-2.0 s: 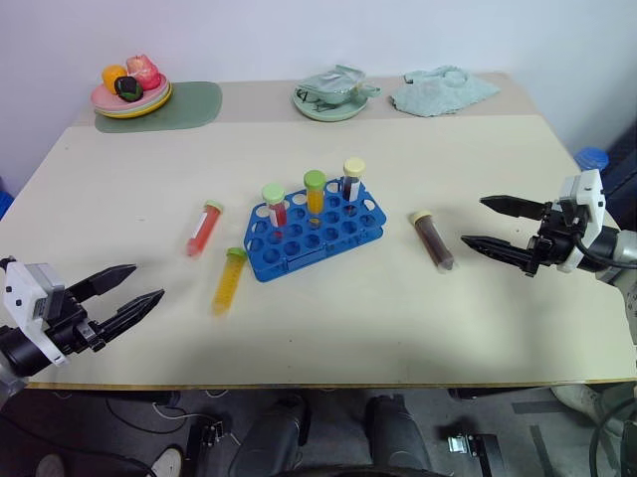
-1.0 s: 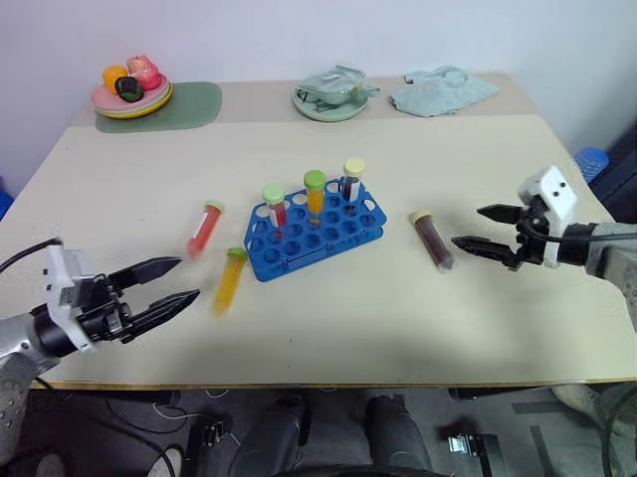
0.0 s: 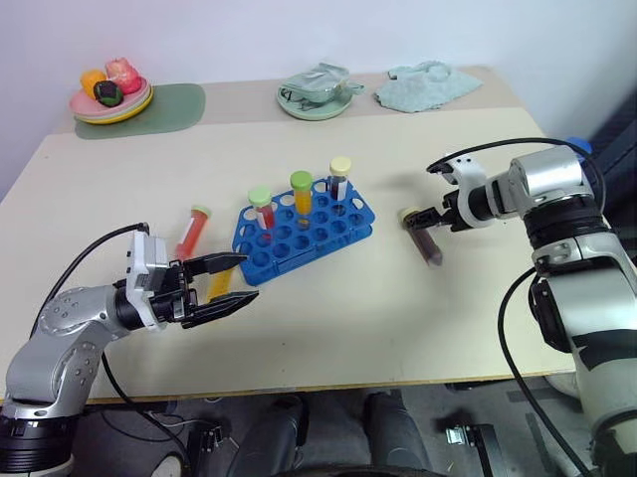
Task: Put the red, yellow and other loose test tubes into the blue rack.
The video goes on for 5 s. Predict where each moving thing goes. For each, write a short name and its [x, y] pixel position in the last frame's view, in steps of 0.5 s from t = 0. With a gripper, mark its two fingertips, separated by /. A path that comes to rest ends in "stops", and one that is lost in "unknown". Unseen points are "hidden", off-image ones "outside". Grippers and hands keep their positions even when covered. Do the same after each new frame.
brown test tube with cream cap: [421, 236] [417, 236] [406, 224] [386, 198] [365, 172] [356, 174] [354, 184] [352, 195] [352, 202] [357, 204] [362, 207]
left gripper: [248, 256]/[259, 292] [254, 265]/[262, 303] [253, 265]/[261, 303] [247, 257]/[256, 294] [241, 250]/[251, 284] [229, 239]/[243, 270] [225, 234]/[242, 265] [222, 229]/[240, 259] [220, 234]/[235, 258] [217, 246]/[226, 259] [215, 257]/[218, 261]
right gripper: [407, 226]/[405, 218] [399, 223]/[403, 214] [388, 210]/[396, 203] [372, 179]/[388, 174] [356, 148]/[380, 145] [347, 151]/[374, 148] [344, 165]/[370, 160] [341, 178]/[366, 172] [350, 209]/[371, 186] [370, 251]/[380, 218] [390, 293]/[388, 250]

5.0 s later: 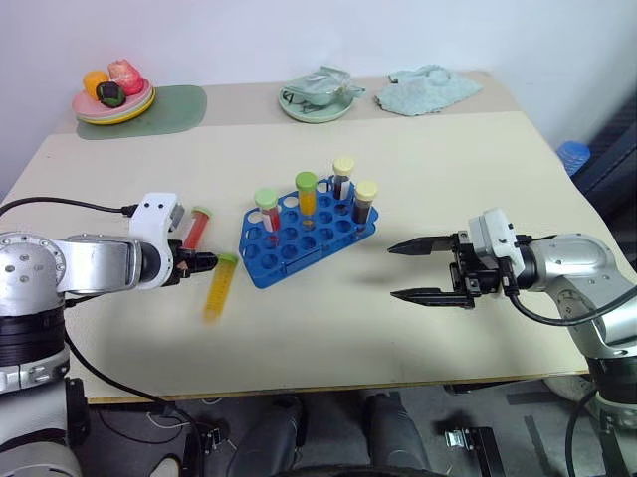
yellow test tube with green cap: [220, 286] [221, 284] [218, 283] [228, 256] [258, 192] [302, 176] [325, 197] [335, 206] [325, 218] [326, 218] [315, 218]
left gripper: [215, 257]/[218, 261] [223, 265]/[226, 270] [226, 262]/[230, 270] [236, 233]/[244, 243] [258, 165]/[275, 175] [297, 155]/[317, 165] [322, 180]/[339, 189] [331, 188]/[349, 199] [300, 154]/[335, 179] [195, 188]/[199, 194] [204, 206]/[215, 221]
right gripper: [390, 293]/[388, 250] [391, 295]/[389, 251] [391, 294]/[390, 251] [392, 286]/[393, 244] [398, 270]/[403, 229] [405, 269]/[412, 229] [412, 271]/[421, 229] [419, 270]/[428, 229] [414, 270]/[423, 229] [390, 262]/[397, 221] [365, 249]/[368, 202]

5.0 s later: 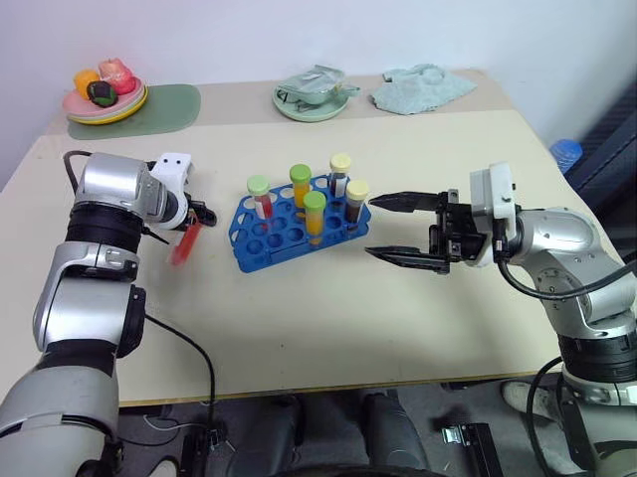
red test tube with light green cap: [187, 237] [190, 238] [204, 189] [271, 207] [286, 204] [290, 216] [286, 216] [283, 217] [279, 221] [272, 230] [264, 225]
left gripper: [204, 206]/[215, 221] [200, 216]/[207, 226] [214, 168]/[222, 173] [267, 185]/[291, 196] [282, 183]/[304, 195] [284, 196]/[310, 205] [281, 197]/[305, 207] [277, 198]/[300, 208] [270, 201]/[297, 217] [262, 207]/[294, 234] [226, 236]/[256, 263]
right gripper: [365, 249]/[368, 202] [364, 250]/[368, 203] [362, 246]/[368, 201] [371, 244]/[376, 199] [381, 240]/[387, 195] [384, 237]/[391, 193] [393, 245]/[399, 202] [401, 253]/[407, 211] [403, 254]/[410, 212] [402, 251]/[409, 211] [405, 257]/[418, 226]

